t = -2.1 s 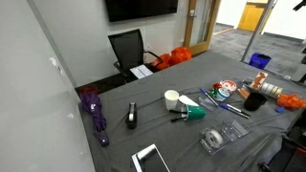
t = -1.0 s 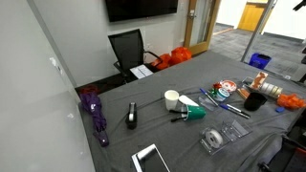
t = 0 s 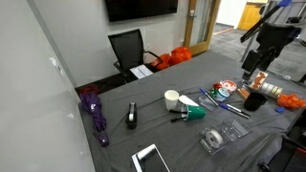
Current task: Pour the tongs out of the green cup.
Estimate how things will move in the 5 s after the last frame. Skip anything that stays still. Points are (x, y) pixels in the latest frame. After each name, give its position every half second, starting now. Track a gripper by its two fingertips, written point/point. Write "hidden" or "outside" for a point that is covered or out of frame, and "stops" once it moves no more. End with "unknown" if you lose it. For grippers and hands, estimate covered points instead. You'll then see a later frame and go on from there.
gripper: (261, 69)/(246, 77) (245, 70)/(227, 77) (236, 70)/(218, 76) (230, 70)/(211, 74) (229, 70)/(210, 74) (211, 78)/(193, 83) (198, 86)/(182, 90) (196, 89)/(181, 93) (196, 91)/(181, 96) (192, 99)/(178, 104) (192, 104)/(178, 110)

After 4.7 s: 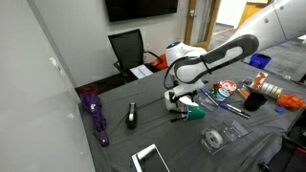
green plastic cup: (194, 112) (194, 112) (194, 112) (192, 113) (199, 112) (206, 111) (222, 108) (239, 104) (242, 104) (228, 105) (206, 105)
black tongs: (182, 115) (182, 115) (182, 115) (181, 115) (188, 113) (196, 110) (209, 108) (224, 107) (211, 118) (201, 125) (201, 125)
gripper: (192, 101)/(178, 106) (192, 105)/(179, 110) (194, 105)/(181, 110) (191, 108)/(185, 111) (190, 107)/(189, 107) (204, 104)/(203, 104) (224, 98)/(223, 99) (232, 95)/(232, 96) (239, 95)/(239, 96) (223, 99)/(223, 99) (205, 98)/(204, 99)

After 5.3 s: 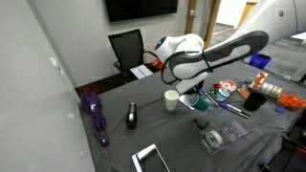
green plastic cup: (196, 102) (192, 107) (195, 114) (197, 118) (196, 118) (196, 115) (184, 110) (180, 112) (179, 114) (180, 114) (182, 115)
black tongs: (201, 125) (201, 125) (201, 126) (199, 130) (199, 134) stops
gripper: (200, 95)/(199, 95) (197, 99)/(197, 99) (201, 107)/(200, 107) (202, 111)/(202, 111) (204, 111)/(203, 111) (203, 108)/(203, 108) (192, 105)/(191, 106) (186, 107)/(185, 107) (187, 110)/(186, 110) (191, 111)/(186, 112) (197, 110)/(186, 113)

